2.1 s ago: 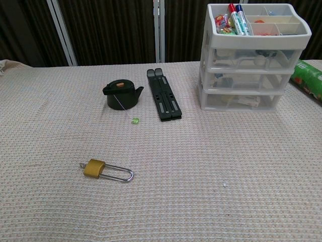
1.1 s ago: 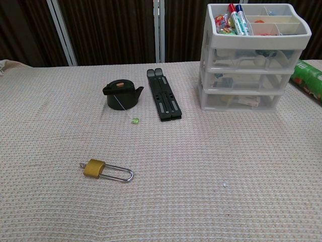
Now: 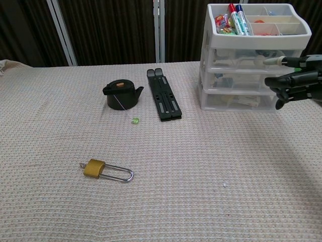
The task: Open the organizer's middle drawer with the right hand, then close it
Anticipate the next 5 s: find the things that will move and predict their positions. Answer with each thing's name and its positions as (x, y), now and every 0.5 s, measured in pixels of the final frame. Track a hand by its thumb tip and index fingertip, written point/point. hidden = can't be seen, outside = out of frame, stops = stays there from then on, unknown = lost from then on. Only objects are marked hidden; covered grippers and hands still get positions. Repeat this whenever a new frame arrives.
clear plastic drawer: (251, 57) (251, 57) (251, 57) (251, 57) (251, 57) (250, 59) (249, 63) stops
small white ball: (260, 60) (260, 60) (260, 60) (260, 60) (260, 60) (255, 62) (248, 65) (226, 66) (209, 65) stops
right robot hand: (263, 63)/(265, 81) (251, 66)/(252, 80) (245, 67)/(246, 78) (242, 67)/(242, 76) (240, 67)/(238, 73) (236, 69)/(235, 75) (231, 73)/(231, 79) (233, 74)/(232, 80) (222, 76)/(228, 80) (224, 65)/(233, 80) (251, 50)/(257, 79)

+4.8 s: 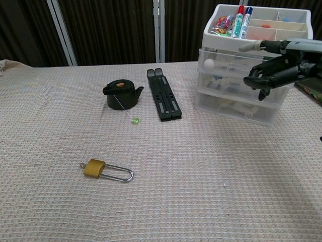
clear plastic drawer: (250, 65) (250, 65) (250, 66) (247, 66) (248, 70) (252, 75) (254, 80) (255, 85) stops
white cup-shaped object with black loop: (225, 55) (225, 56) (225, 56) (221, 56) (221, 60) (222, 64) (223, 68) (222, 74) (221, 78) (222, 76) (222, 76)
small white ball: (209, 65) (209, 65) (208, 66) (204, 67) (204, 73) (208, 78) (210, 84) (211, 91) (210, 97) (219, 93) (224, 94)
right robot hand: (239, 49)/(244, 80) (259, 54)/(266, 81) (252, 68)/(258, 88) (248, 69)/(254, 83) (250, 76)/(257, 91) (259, 78)/(269, 95) (265, 84)/(277, 102) (268, 90)/(282, 109) (268, 96)/(284, 115) (264, 79)/(279, 114) (269, 52)/(285, 101)

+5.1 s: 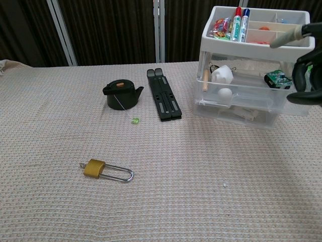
clear plastic drawer: (255, 86) (255, 86) (255, 86) (255, 86) (255, 86) (255, 86) (255, 86) (255, 84) (255, 82) (256, 79) (255, 83)
white cup-shaped object with black loop: (222, 76) (222, 76) (222, 76) (222, 76) (222, 76) (222, 76) (222, 76) (222, 75) (223, 72) (226, 70) (228, 71)
right robot hand: (270, 46)/(287, 97) (253, 18)/(265, 57) (228, 34)/(235, 61) (214, 50)/(218, 73) (213, 58)/(221, 80) (218, 61)/(230, 85) (215, 61)/(228, 84) (214, 67)/(225, 87) (216, 66)/(221, 78) (218, 67)/(224, 77) (221, 66)/(223, 75)

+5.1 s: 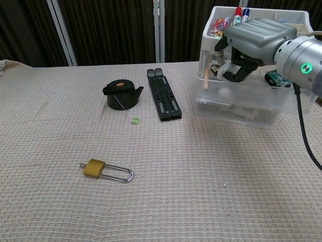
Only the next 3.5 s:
white cup-shaped object with black loop: (228, 71) (230, 54) (262, 36) (310, 16) hidden hidden hidden (320, 141)
right robot hand: (222, 66)/(223, 75) (224, 48)/(225, 58) outside outside outside outside outside outside

